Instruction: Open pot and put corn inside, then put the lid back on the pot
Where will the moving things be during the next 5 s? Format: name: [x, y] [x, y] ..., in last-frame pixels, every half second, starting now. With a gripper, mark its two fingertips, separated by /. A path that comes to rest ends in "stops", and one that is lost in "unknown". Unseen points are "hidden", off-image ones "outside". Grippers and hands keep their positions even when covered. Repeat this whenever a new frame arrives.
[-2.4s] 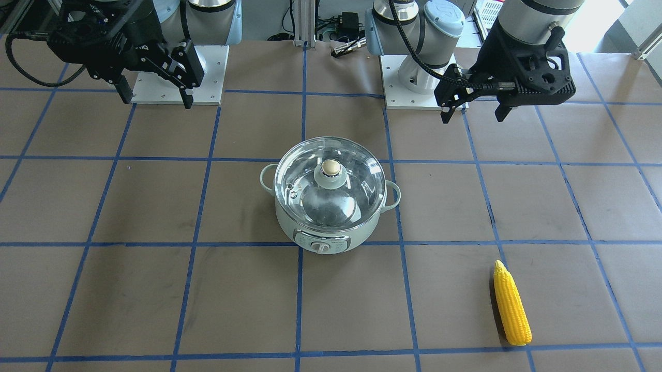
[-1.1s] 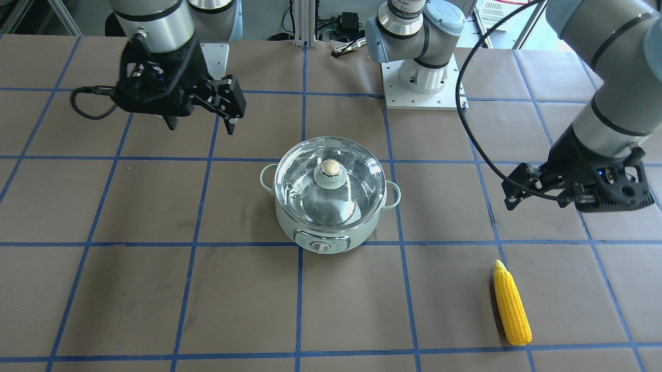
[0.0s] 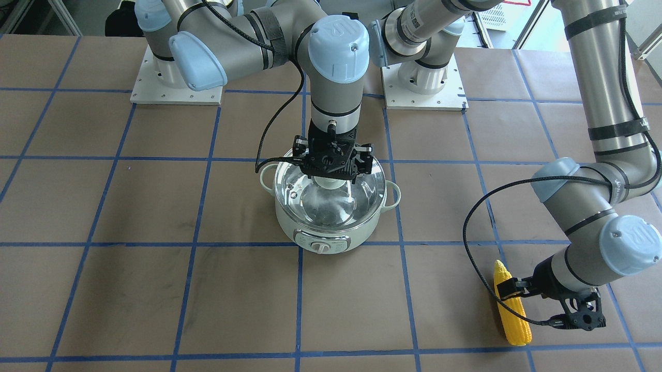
glass pot lid with knob: [330, 183] [330, 183] [330, 183] [329, 182] [326, 181] [253, 156] [180, 131] stops
yellow corn cob: [512, 304] [513, 304] [515, 304] [522, 300] [534, 292] [480, 263] [416, 232] [363, 208] [340, 196] [336, 200] [332, 200]
robot's left gripper: [540, 293]/[502, 296] [535, 297]/[499, 302] [532, 298]/[498, 304] [524, 299]/[508, 302] [539, 286]/[521, 289] [498, 264]/[484, 266] [416, 216]/[401, 219] [353, 183]/[339, 186] [343, 175]/[331, 178] [341, 180]/[329, 182] [355, 177]/[319, 184]
robot's right gripper: [349, 183]/[308, 176] [344, 181]/[308, 175] [339, 181]/[311, 175] [337, 180]/[315, 177] [330, 168]/[307, 164] [253, 139]/[226, 135] [186, 118]/[158, 113] stops

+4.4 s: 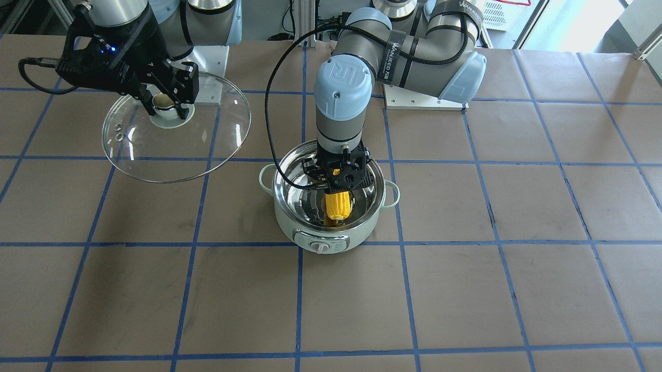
glass pot lid with knob: [177, 128] [177, 128] [180, 128] [186, 129] [247, 153] [319, 181] [329, 184] stops
robot's left gripper: [341, 178]/[329, 180] [352, 178]/[321, 184] [370, 180]/[327, 184] [461, 187]/[410, 190] [495, 165]/[440, 168] stops
robot's right gripper: [184, 115]/[156, 110] [185, 115]/[157, 110] [185, 115]/[157, 110] [188, 116]/[160, 111] [282, 151]/[257, 148] [332, 176]/[309, 173] [339, 177]/[317, 174] [338, 178]/[316, 174] stops

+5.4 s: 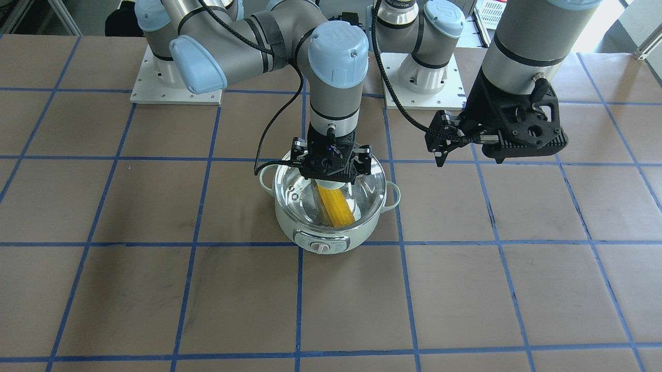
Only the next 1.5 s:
robot's left gripper: [493, 160]/[440, 163] [493, 160]/[440, 163] [485, 161]/[432, 162] [481, 155]/[428, 156]
robot's right gripper: [347, 184]/[306, 178] [306, 162]/[259, 152] [219, 114]/[168, 102] [198, 113]/[145, 102]

